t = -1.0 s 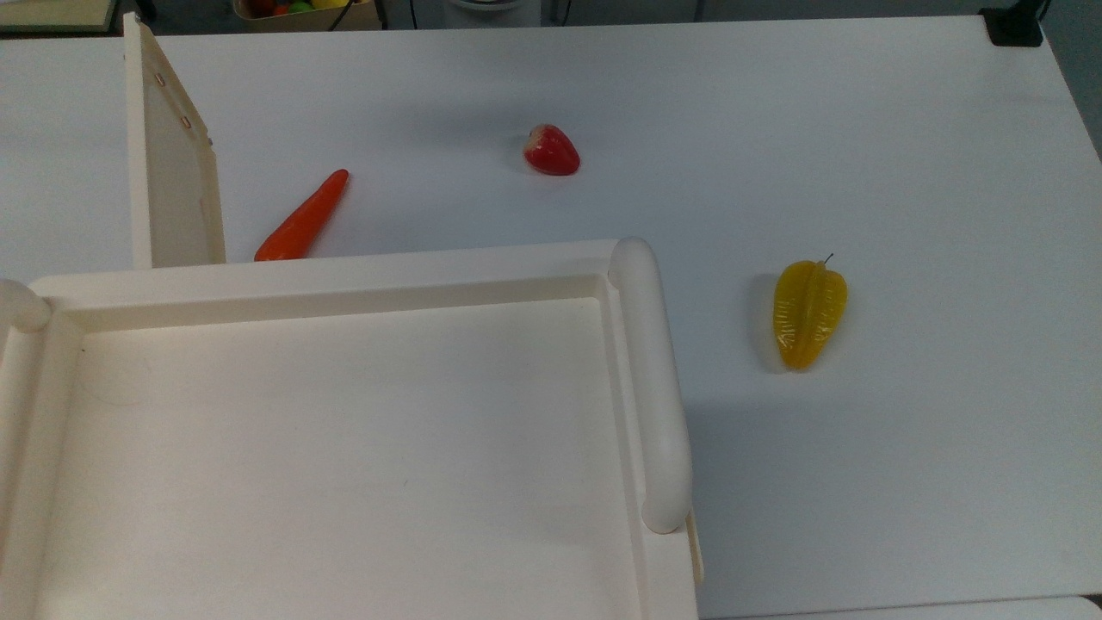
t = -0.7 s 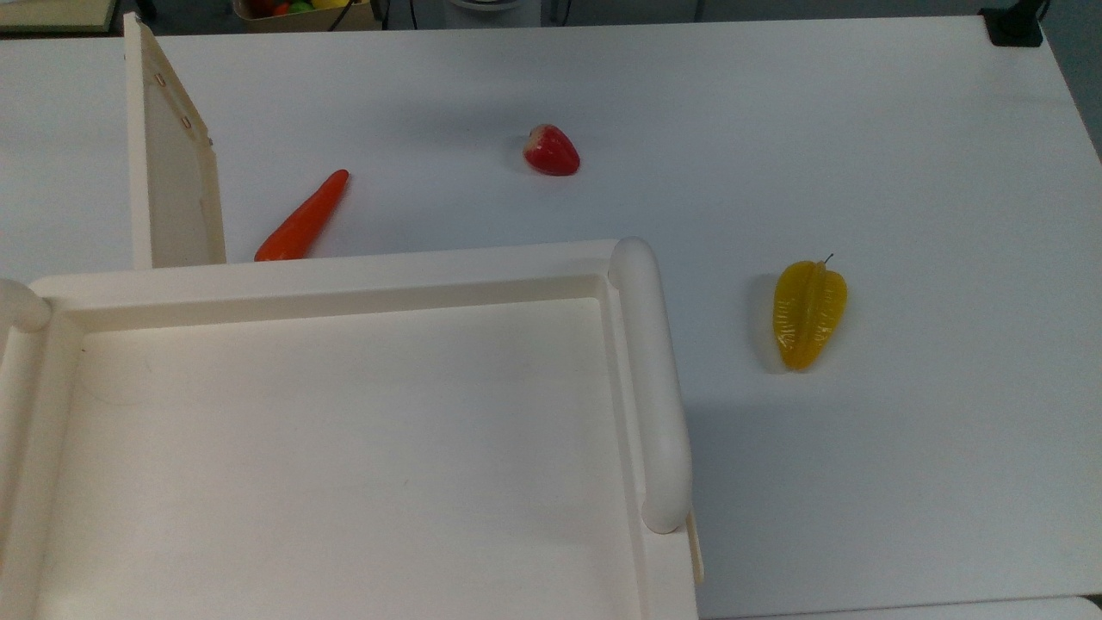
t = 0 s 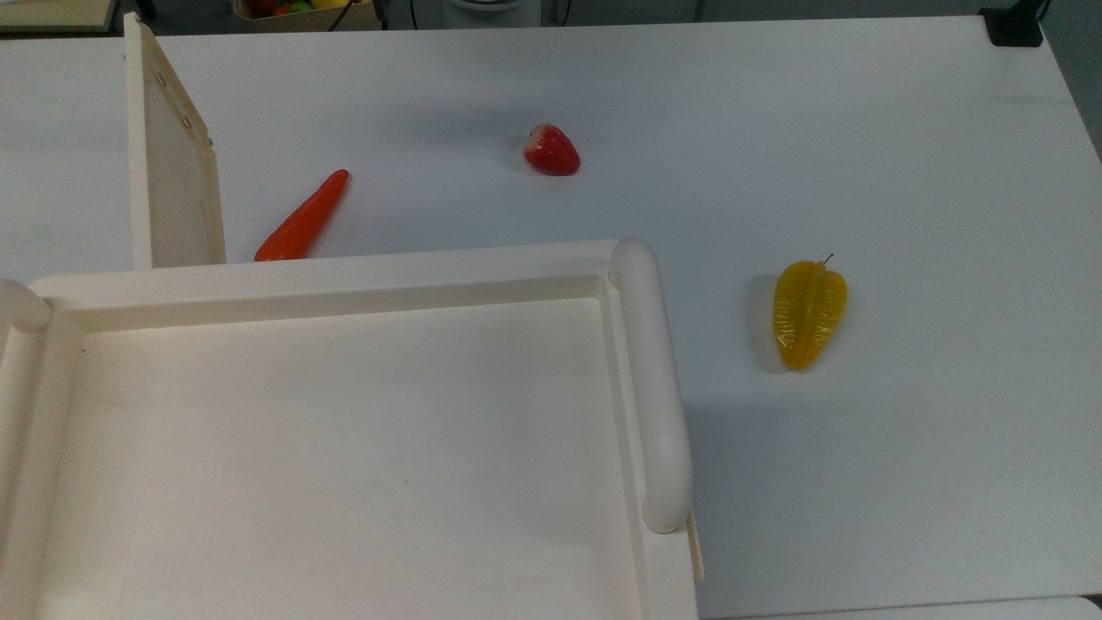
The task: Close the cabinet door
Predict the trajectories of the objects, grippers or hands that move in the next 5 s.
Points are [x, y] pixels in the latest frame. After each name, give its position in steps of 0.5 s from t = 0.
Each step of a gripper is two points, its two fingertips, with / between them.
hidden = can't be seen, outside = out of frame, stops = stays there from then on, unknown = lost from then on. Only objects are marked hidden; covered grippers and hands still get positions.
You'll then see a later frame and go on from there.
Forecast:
white cabinet door: [179, 195] [179, 195] [179, 195] [179, 195] [179, 195] [187, 195] [250, 202] [307, 218] hidden hidden hidden
gripper: [300, 14]/[392, 26] [325, 29]/[357, 30] [287, 42]/[287, 42] [191, 42]/[193, 41] [87, 83]/[88, 83] [123, 150]/[124, 150] [226, 177]/[227, 177] [314, 204]/[315, 204] [413, 292]/[414, 292] [457, 353]/[458, 352] [453, 352]/[454, 352]

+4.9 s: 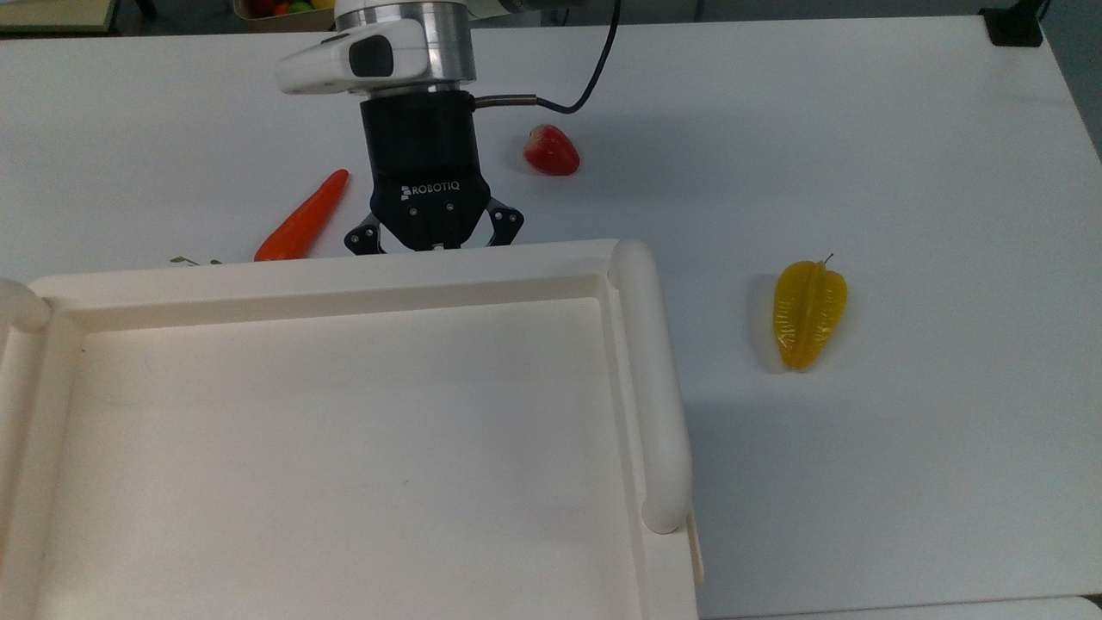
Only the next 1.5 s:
gripper: [451, 353]/[453, 353] [407, 233]/[409, 233] [338, 115]/[365, 116] [296, 85]/[385, 94]

